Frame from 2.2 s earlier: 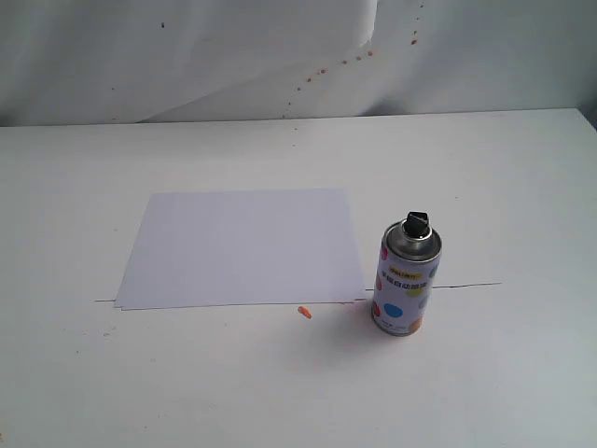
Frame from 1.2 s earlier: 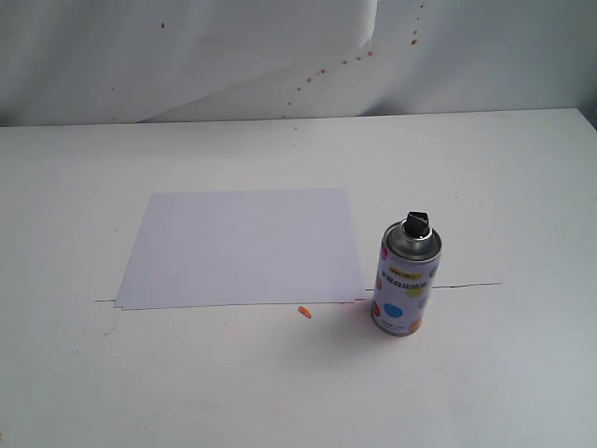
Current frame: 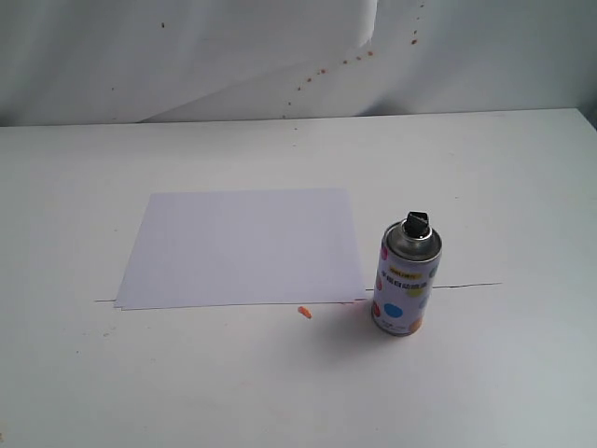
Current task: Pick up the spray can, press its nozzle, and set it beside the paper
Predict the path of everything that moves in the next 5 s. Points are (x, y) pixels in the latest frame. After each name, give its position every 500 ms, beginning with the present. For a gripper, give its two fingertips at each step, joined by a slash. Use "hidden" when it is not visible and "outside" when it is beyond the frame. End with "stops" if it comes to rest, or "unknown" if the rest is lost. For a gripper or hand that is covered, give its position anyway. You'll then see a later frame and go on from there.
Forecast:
right gripper: outside (516, 42)/(538, 121) (480, 49)/(497, 125) (478, 81)/(490, 161) (477, 136)/(480, 224) (478, 192)/(473, 286) (484, 254)/(479, 339) (482, 279)/(476, 359) (475, 287)/(467, 365) (467, 295)/(459, 372) (477, 298)/(449, 358)

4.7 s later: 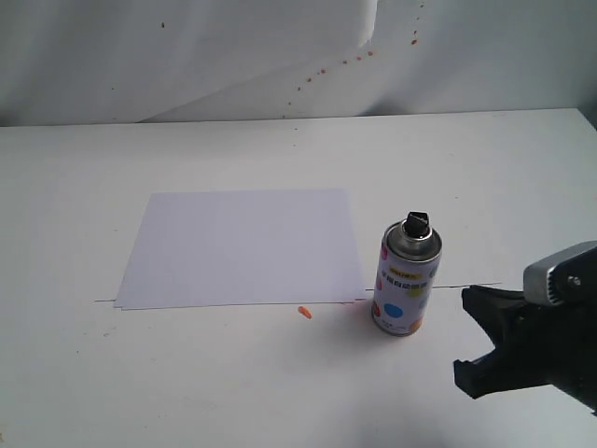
spray can with coloured dots: (407, 276) (407, 276) (407, 276) (407, 276) (406, 276) (404, 274) (404, 274) (404, 274) (404, 273) (401, 251) (390, 212)
right gripper: (465, 298)/(456, 374) (486, 299)/(444, 347) (507, 299)/(431, 320) (489, 309)/(405, 325) (452, 299)/(373, 320) (433, 275)/(357, 295) (430, 289)/(354, 309) (424, 270)/(343, 286) (422, 269)/(354, 283) (420, 252)/(358, 267) (410, 220)/(354, 235)

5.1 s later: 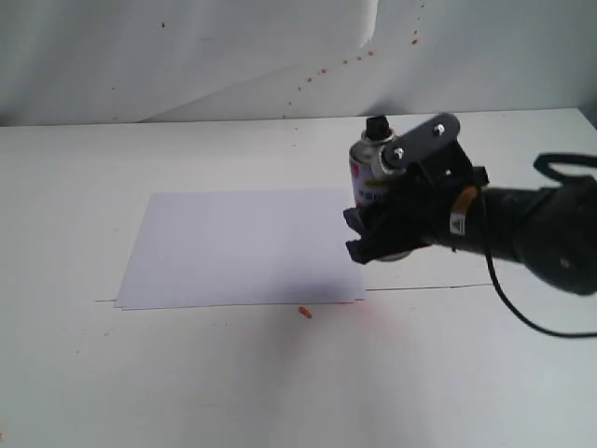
spray can with coloured dots: (381, 192) (368, 124) (314, 163) (304, 166) (294, 169) (285, 174) (280, 177) (276, 178) stops
right gripper: (401, 203)/(347, 217) (384, 133)/(343, 155) (328, 163)/(300, 189) (314, 158)/(290, 186) (304, 159)/(285, 190) (296, 163)/(282, 197) (292, 166)/(278, 200) (288, 168)/(273, 202) stops
left gripper: outside outside outside outside outside outside outside outside (22, 152)/(24, 162) (61, 157)/(64, 166) (118, 145)/(120, 155)

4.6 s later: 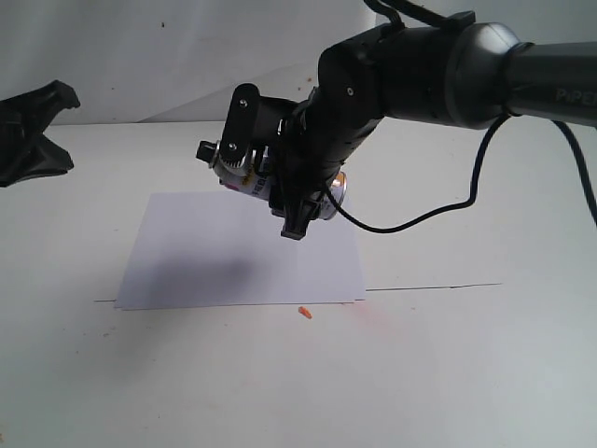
spray can with coloured dots: (275, 178) (277, 183) (279, 189) (288, 191) (285, 189) (285, 189) (287, 189) (291, 191) (288, 190) (291, 178) (313, 121)
right gripper: (287, 168)/(272, 203) (288, 173)/(274, 208) (289, 177)/(276, 213) (297, 179)/(284, 216) (295, 177)/(282, 214) (295, 177)/(282, 214) (297, 177)/(284, 214) (299, 179)/(288, 216) (297, 178)/(285, 215) (302, 168)/(283, 202) (332, 124)/(290, 148)
left gripper: (69, 158)/(72, 167) (131, 142)/(132, 152) (192, 126)/(191, 136) (180, 139)/(178, 149) (195, 159)/(193, 169) (209, 161)/(206, 171) (219, 164)/(216, 174) (225, 174)/(223, 183) (203, 161)/(200, 170) (115, 125)/(113, 135) (43, 119)/(45, 128)

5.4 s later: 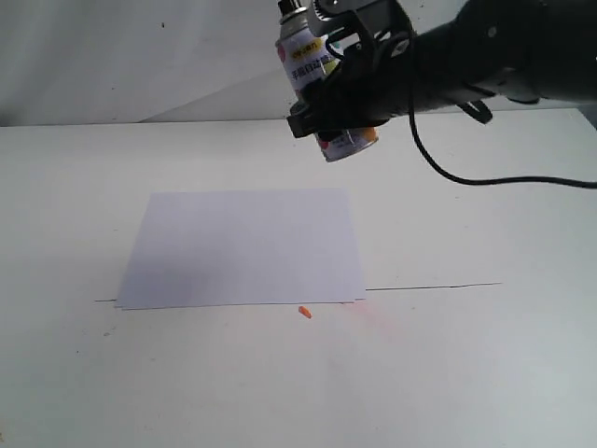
spray can with coloured dots: (324, 84) (398, 86) (400, 87) (399, 89) (397, 91) (411, 72) (424, 90) (429, 143) (410, 167) (391, 162) (389, 164)
right gripper: (349, 96)/(292, 112) (421, 105)/(359, 114) (422, 105)/(360, 115) (422, 107)/(360, 117) (420, 110)/(359, 121) (434, 94)/(369, 102) (445, 111)/(382, 115) (447, 159)/(392, 161) (429, 179)/(376, 183) (411, 174)/(363, 178) (416, 179)/(357, 186)

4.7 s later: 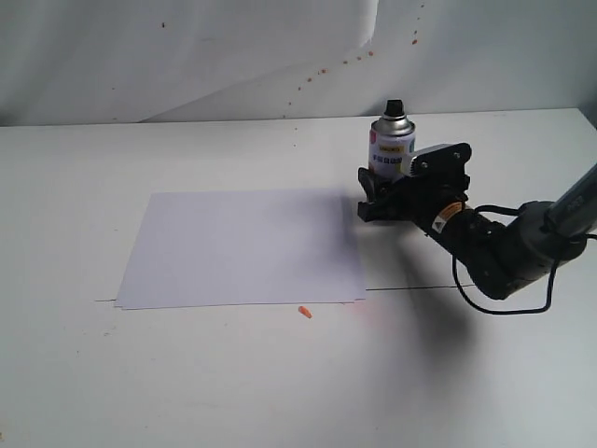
right gripper: (411, 172)/(360, 175) (418, 182)/(356, 191) (421, 186)/(352, 198) (419, 171)/(350, 184) (416, 141)/(362, 155) (413, 96)/(392, 115) (455, 120)/(427, 130) (531, 96)/(524, 132) outside outside outside

